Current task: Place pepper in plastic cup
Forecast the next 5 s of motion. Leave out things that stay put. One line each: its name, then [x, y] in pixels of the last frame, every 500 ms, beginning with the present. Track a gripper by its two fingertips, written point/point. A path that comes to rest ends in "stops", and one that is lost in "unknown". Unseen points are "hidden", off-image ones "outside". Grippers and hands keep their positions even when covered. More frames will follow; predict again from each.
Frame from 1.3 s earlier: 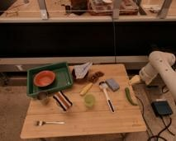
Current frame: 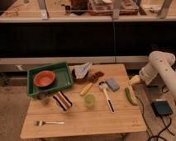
green pepper: [129, 97] [129, 97] [129, 97] [129, 97] [129, 97] [128, 97] [127, 94] [125, 87] [124, 83] [119, 85] [107, 88]
robot's right gripper: [145, 84]/[130, 85] [145, 84]/[130, 85] [143, 85]/[127, 87] [135, 89]/[120, 92] [130, 92]/[120, 95] [127, 94]/[124, 94] [126, 92]/[124, 93] [124, 84]/[122, 84] [121, 80]/[120, 81] [117, 82]/[116, 83] [107, 84]/[106, 85]

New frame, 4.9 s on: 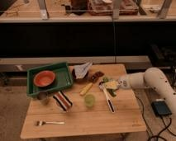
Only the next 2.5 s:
green pepper: [109, 88] [100, 89] [92, 91] [86, 93] [87, 96] [87, 97]
robot's right gripper: [107, 84]/[106, 85] [104, 85]/[103, 86] [89, 87]/[88, 88] [85, 90]/[84, 91] [86, 91]/[82, 95] [89, 93]/[81, 99]

